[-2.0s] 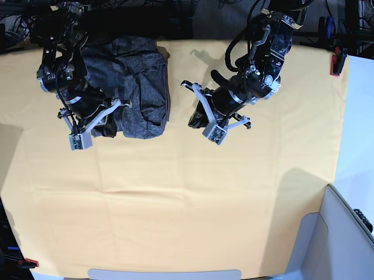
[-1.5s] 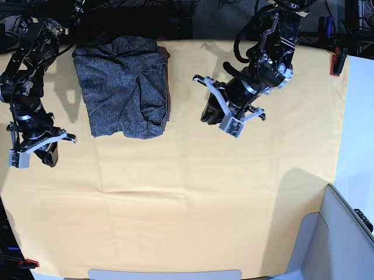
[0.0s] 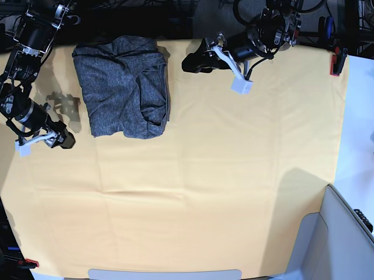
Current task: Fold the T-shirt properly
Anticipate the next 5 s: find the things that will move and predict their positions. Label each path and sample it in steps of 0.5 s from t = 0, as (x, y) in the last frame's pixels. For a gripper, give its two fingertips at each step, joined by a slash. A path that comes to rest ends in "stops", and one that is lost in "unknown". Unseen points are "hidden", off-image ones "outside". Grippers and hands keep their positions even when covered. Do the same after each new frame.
dark gray T-shirt: (124, 86) (124, 86) (124, 86) (124, 86) (124, 86) (124, 86) (123, 87) (122, 87) (126, 88) (139, 89) (151, 92)
robot's left gripper: (196, 67)/(185, 66) (197, 47)/(185, 47) (185, 36)/(174, 34) (178, 56)/(167, 45) (178, 65)/(166, 55) (162, 66)/(151, 58) (157, 66)/(146, 60) (152, 63)/(145, 58) (160, 62)/(159, 62) (185, 86)/(184, 85) (184, 105)/(184, 104)
robot's right gripper: (75, 144)/(65, 135) (91, 134)/(80, 127) (101, 133)/(89, 126) (104, 134)/(92, 128) (105, 134)/(93, 127) (106, 134)/(93, 128) (106, 135)/(93, 128) (107, 137)/(94, 130) (107, 130)/(106, 129) (107, 119)/(105, 118) (117, 97)/(115, 96)

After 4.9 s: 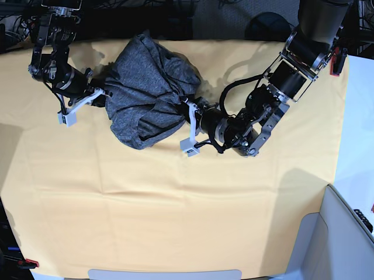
dark gray T-shirt: (150, 91) (154, 94) (158, 94) (161, 96) (163, 97) (164, 96) (163, 95) stops
robot's left gripper: (186, 102)/(185, 102) (180, 113)/(179, 112) (178, 124)/(177, 123) (185, 135)/(185, 134) (190, 140)/(181, 130) (201, 166)/(189, 156) (198, 146)/(187, 135) (206, 140)/(198, 124) (206, 146)/(199, 130) (190, 130)/(190, 112) (228, 172)/(218, 158)
robot's right gripper: (111, 100)/(109, 100) (136, 88)/(135, 88) (144, 80)/(143, 80) (141, 74)/(139, 74) (145, 72)/(132, 74) (131, 81)/(116, 85) (124, 85)/(109, 89) (113, 91)/(98, 95) (113, 91)/(98, 95) (112, 89)/(97, 93) (112, 108)/(96, 113)

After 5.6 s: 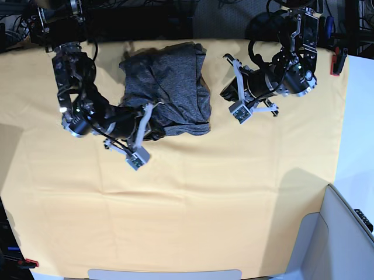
dark gray T-shirt: (165, 92) (165, 95) (165, 97) (165, 98) stops
robot's left gripper: (226, 96)/(224, 94) (225, 79)/(224, 77) (223, 75)/(222, 74) (223, 75)/(222, 74) (216, 92)/(214, 91) (198, 118)/(196, 117) (185, 113)/(184, 112) (188, 115)/(187, 114) (195, 121)/(194, 120) (192, 95)/(191, 94) (193, 83)/(192, 82)
robot's right gripper: (161, 126)/(160, 127) (172, 125)/(171, 125) (167, 139)/(166, 140) (155, 148)/(154, 149) (123, 107)/(122, 107) (126, 85)/(126, 85) (127, 82)/(126, 82) (123, 83)/(122, 83) (96, 76)/(95, 76) (105, 107)/(104, 108) (132, 115)/(131, 116)

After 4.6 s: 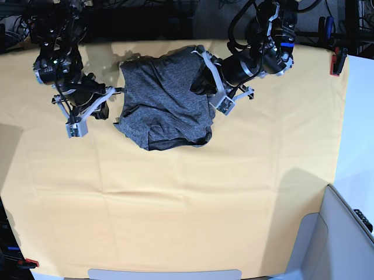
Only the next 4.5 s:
robot's left gripper: (193, 90)/(192, 89) (193, 82)/(191, 81) (165, 67)/(164, 66) (181, 56)/(180, 55) (182, 56)/(181, 55) (182, 56)/(181, 55) (181, 65)/(180, 64) (227, 81)/(226, 81) (284, 44)/(283, 44) (245, 2)/(245, 2)
robot's right gripper: (110, 110)/(110, 110) (145, 114)/(144, 115) (142, 111)/(141, 111) (127, 131)/(127, 131) (128, 152)/(127, 152) (109, 161)/(108, 161) (89, 152)/(89, 152) (74, 89)/(73, 89) (78, 27)/(77, 27) outside

